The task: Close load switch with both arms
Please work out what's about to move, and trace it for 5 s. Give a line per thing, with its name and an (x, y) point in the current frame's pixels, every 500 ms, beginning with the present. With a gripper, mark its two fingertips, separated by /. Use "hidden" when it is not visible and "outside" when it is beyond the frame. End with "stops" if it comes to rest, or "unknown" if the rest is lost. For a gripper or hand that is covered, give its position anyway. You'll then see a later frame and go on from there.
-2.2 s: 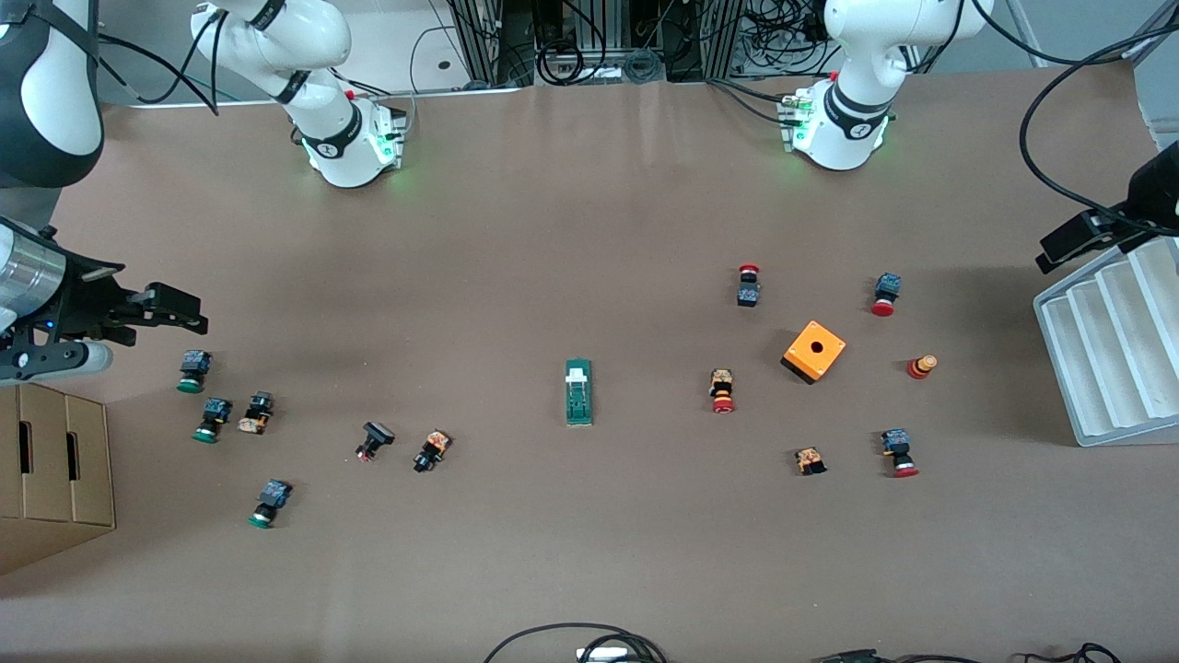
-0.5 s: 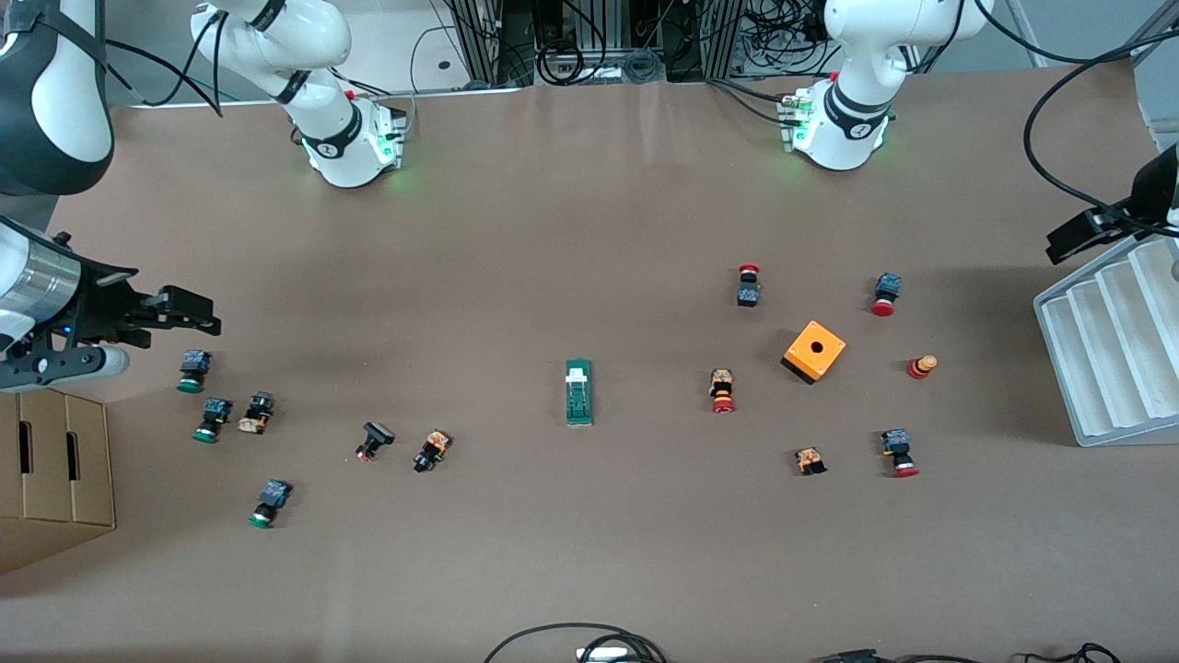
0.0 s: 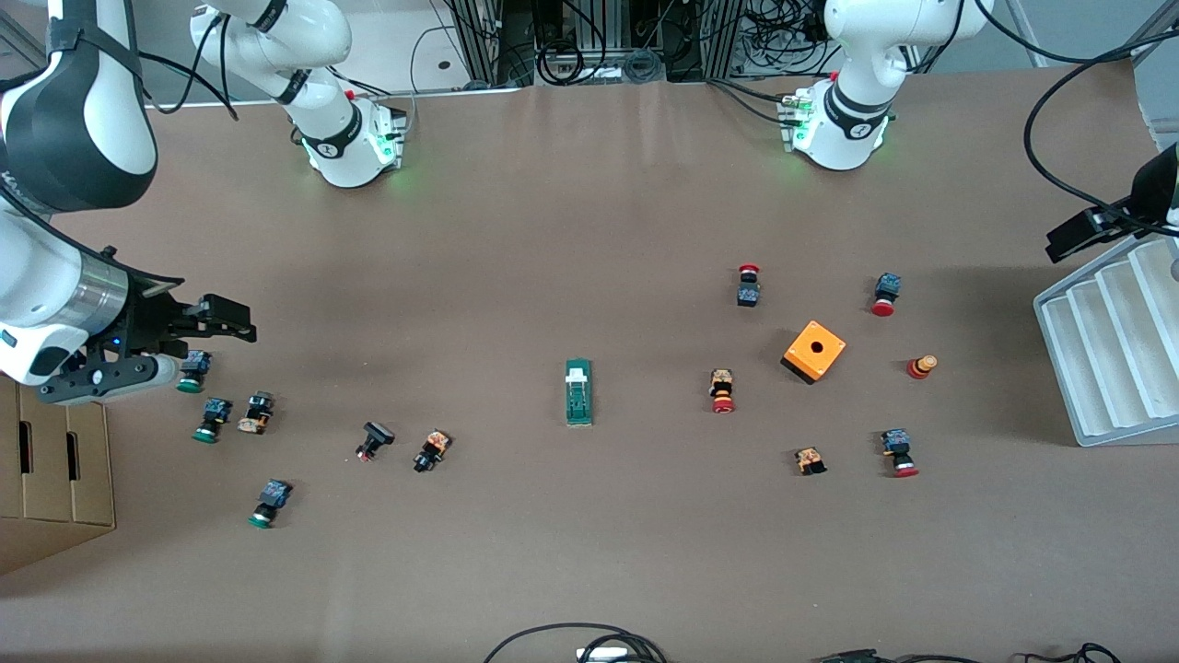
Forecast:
robot's left gripper: (1054, 255)/(1130, 232) (1062, 255)/(1137, 231) (1057, 255)/(1131, 232) (1063, 267)/(1139, 243) (1065, 268)/(1141, 244) (1040, 274)/(1114, 254) (1025, 299)/(1103, 286) (957, 319)/(1025, 297) (817, 350)/(871, 323) (741, 366)/(794, 345) (677, 384)/(727, 366)
robot's right gripper: (191, 349)/(253, 334) (218, 359)/(279, 343) (234, 364)/(292, 348) (263, 374)/(320, 355) (271, 379)/(328, 361) (270, 381)/(327, 364) (281, 388)/(337, 371) (292, 398)/(346, 381) (306, 405)/(359, 389) (316, 407)/(368, 390) (346, 407)/(393, 393)

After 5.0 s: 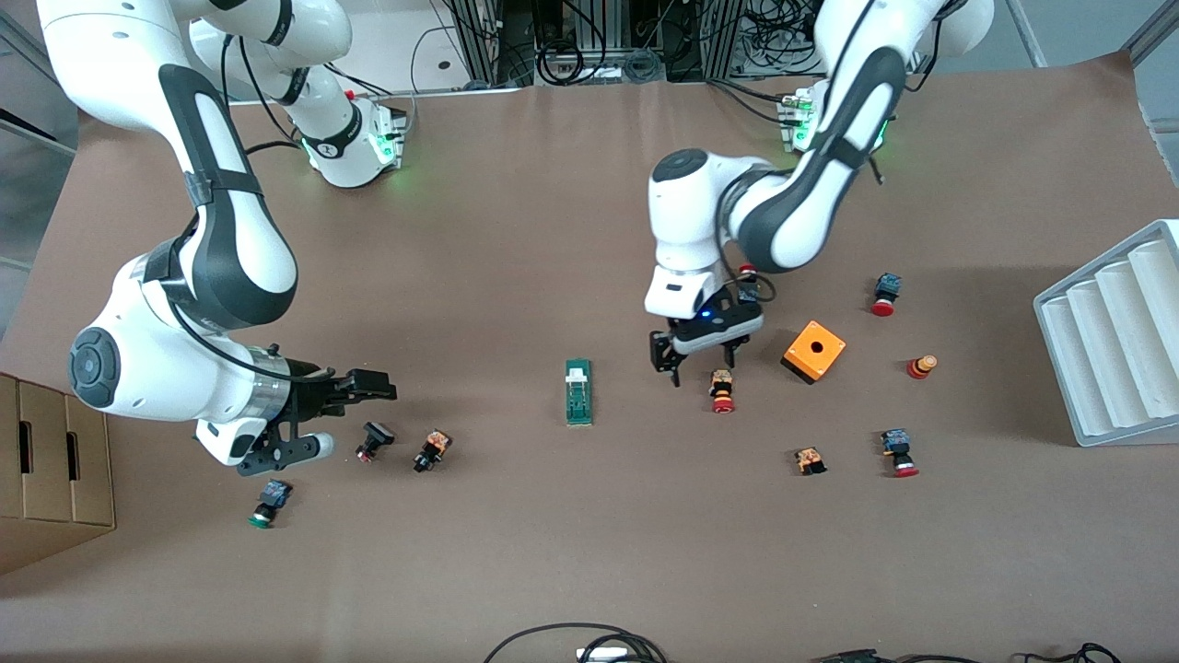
robot's left gripper: (678, 384)/(728, 366) (631, 382)/(680, 368) (591, 380)/(638, 368) (562, 375)/(609, 364) (563, 389)/(607, 377) (569, 395)/(613, 382) (567, 392)/(613, 379) (557, 384)/(602, 371) (566, 388)/(606, 376) stops
robot's right gripper: (346, 407)/(393, 393) (348, 415)/(396, 401) (357, 418)/(404, 403) (360, 418)/(408, 403) (366, 417)/(412, 402) (368, 417)/(414, 401) (368, 419)/(414, 403) (367, 423)/(412, 404) (381, 417)/(423, 400) (372, 417)/(414, 400) (370, 407)/(411, 391)

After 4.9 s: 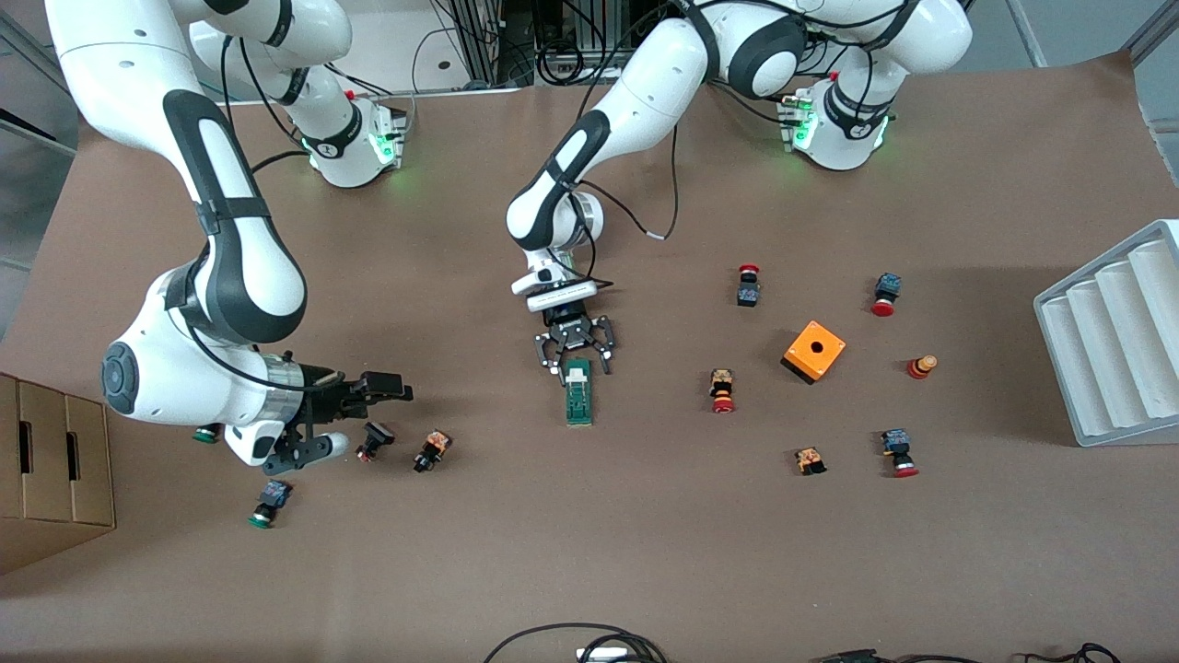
robot's right gripper: (369, 410)/(410, 393) (394, 400)/(434, 384) (434, 393)/(472, 378) (464, 389)/(499, 377) (493, 381)/(528, 371) (509, 373)/(543, 366) (528, 364)/(561, 359) (539, 363)/(571, 361) (553, 360)/(586, 358) (555, 362)/(586, 362) (559, 367)/(591, 367)

